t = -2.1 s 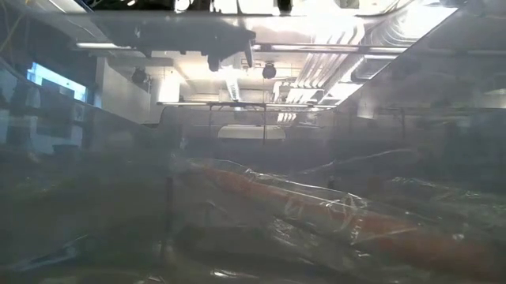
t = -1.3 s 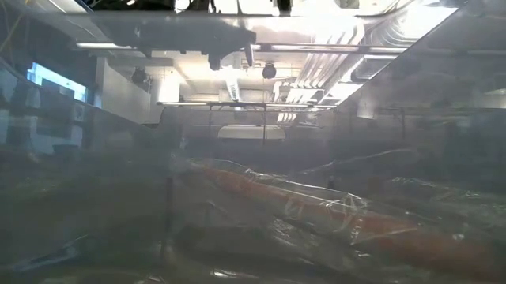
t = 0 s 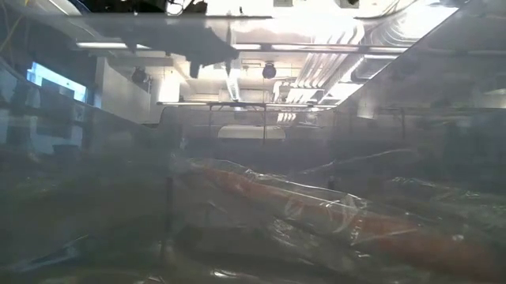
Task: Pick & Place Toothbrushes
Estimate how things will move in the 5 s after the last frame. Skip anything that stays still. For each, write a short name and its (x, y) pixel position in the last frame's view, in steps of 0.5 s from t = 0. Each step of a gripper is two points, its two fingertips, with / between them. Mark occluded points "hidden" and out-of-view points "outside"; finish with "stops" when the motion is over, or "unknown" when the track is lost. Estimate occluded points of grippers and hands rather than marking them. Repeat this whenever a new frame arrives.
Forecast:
dark toothbrush: (229, 41) (199, 71) (181, 90) hidden hidden hidden hidden hidden hidden hidden hidden
robot's left gripper: (236, 57)/(237, 56) (196, 90)/(197, 89) (172, 107)/(173, 107) (170, 134)/(171, 135) (167, 157)/(168, 157) (166, 155)/(170, 157) (166, 154)/(173, 156) (188, 145)/(192, 145) (224, 120)/(226, 119) (249, 90)/(251, 89) (243, 72)/(245, 71)
robot's right gripper: outside (301, 10)/(311, 22) (301, 11)/(311, 24) (301, 11)/(311, 23) (301, 11)/(311, 23) (301, 11)/(311, 23) (301, 11)/(311, 23) (301, 11)/(311, 23) (301, 11)/(311, 23) (301, 11)/(311, 23) (303, 14)/(312, 24)

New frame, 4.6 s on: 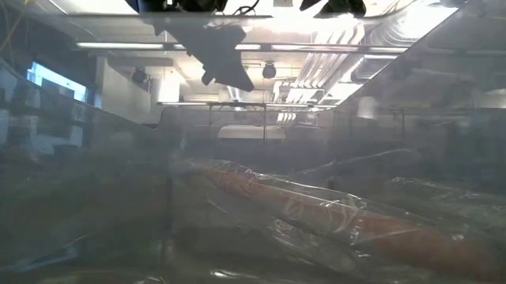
robot's left gripper: (249, 89)/(251, 88) (241, 68)/(243, 67) (230, 52)/(232, 50) (230, 52)/(231, 50) (230, 52)/(231, 50) (226, 57)/(227, 56) stops
robot's right gripper: (302, 12)/(312, 24) (304, 15)/(311, 23) (321, 25)/(321, 26) (352, 37)/(352, 38) (354, 55)/(354, 55) (359, 87)/(359, 88) (361, 82)/(361, 82) (359, 106)/(359, 106) (369, 143)/(365, 144) (368, 177)/(357, 174) (364, 180)/(360, 179)

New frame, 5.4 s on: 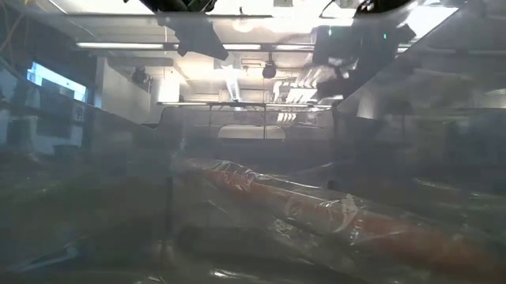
wrapped red and white toothbrush: hidden (320, 66) (313, 49) (308, 38) (307, 36) (297, 32) (278, 29) (262, 31) stops
robot's left gripper: (225, 58)/(226, 57) (225, 58)/(226, 57) (225, 58)/(226, 57) (224, 60)/(225, 59) (241, 56)/(244, 51) (262, 48)/(263, 40) (273, 34)/(273, 24) (272, 36)/(272, 26) (271, 35)/(271, 31) stops
robot's right gripper: (354, 154)/(353, 153) (308, 62)/(308, 63) (296, 28)/(297, 28) (296, 28)/(297, 29) (295, 25)/(296, 26) (287, 8)/(288, 10) (264, 5)/(264, 7) (255, 9)/(256, 11) stops

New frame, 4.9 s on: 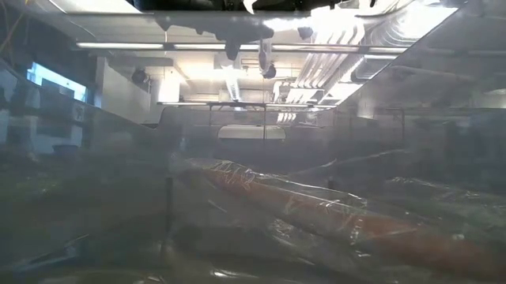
wrapped red and white toothbrush: (263, 33) (260, 35) (256, 37) (255, 30) (255, 22) (219, 4) (180, 1) (163, 18) (147, 12) (148, 14) (138, 18)
robot's left gripper: (271, 35)/(271, 34) (270, 38)/(270, 37) (266, 47)/(265, 46) (267, 45)/(267, 44) (277, 16)/(277, 14) outside outside outside (265, 10)/(269, 5) (261, 49)/(267, 44) (234, 65)/(240, 60)
robot's right gripper: (255, 8)/(255, 10) (254, 5)/(257, 14) outside/(274, 19) outside outside/(342, 9) outside/(342, 10) (337, 8)/(340, 20) (339, 20)/(343, 29) (346, 39)/(351, 45) (346, 44)/(351, 50) (346, 45)/(351, 51)

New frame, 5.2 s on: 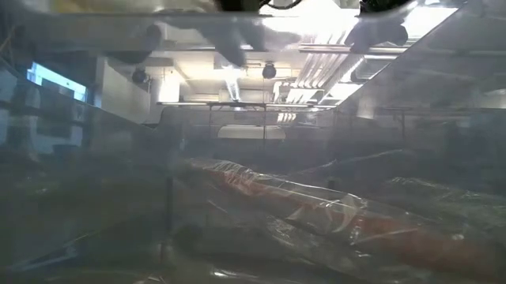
wrapped red and white toothbrush: (126, 16) (130, 95) (134, 175) stops
robot's left gripper: (234, 65)/(246, 55) (214, 104)/(267, 66) (277, 82)/(300, 60) (324, 20)/(327, 17) (315, 57)/(315, 57) (299, 64)/(299, 64) (252, 71)/(252, 71) (243, 73)/(243, 73) (259, 43)/(259, 43) stops
robot's right gripper: (346, 45)/(351, 51) (346, 46)/(351, 51) (366, 52)/(368, 59) (376, 46)/(376, 56) (405, 91)/(405, 99) (383, 100)/(385, 109) (351, 78)/(354, 88) (352, 80)/(357, 91) (345, 127)/(355, 134) (336, 165)/(345, 169) (339, 170)/(344, 172)

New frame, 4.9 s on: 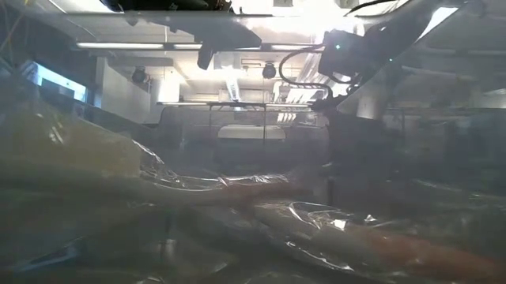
robot's left gripper: (259, 44)/(259, 44) (259, 44)/(259, 44) (259, 44)/(259, 44) (259, 44)/(259, 44) (259, 45)/(259, 45) (259, 45)/(259, 45) (259, 45)/(259, 45) (258, 48)/(258, 48) (258, 46)/(258, 46) (262, 36)/(262, 36) (265, 25)/(269, 13)
robot's right gripper: (338, 169)/(343, 171) (338, 169)/(343, 171) (339, 170)/(347, 172) (333, 175)/(344, 179) (334, 160)/(341, 163) (341, 183)/(349, 186) (342, 185)/(345, 186) (332, 155)/(333, 156) (316, 52)/(317, 54) (315, 14)/(315, 15) (315, 14)/(315, 16)

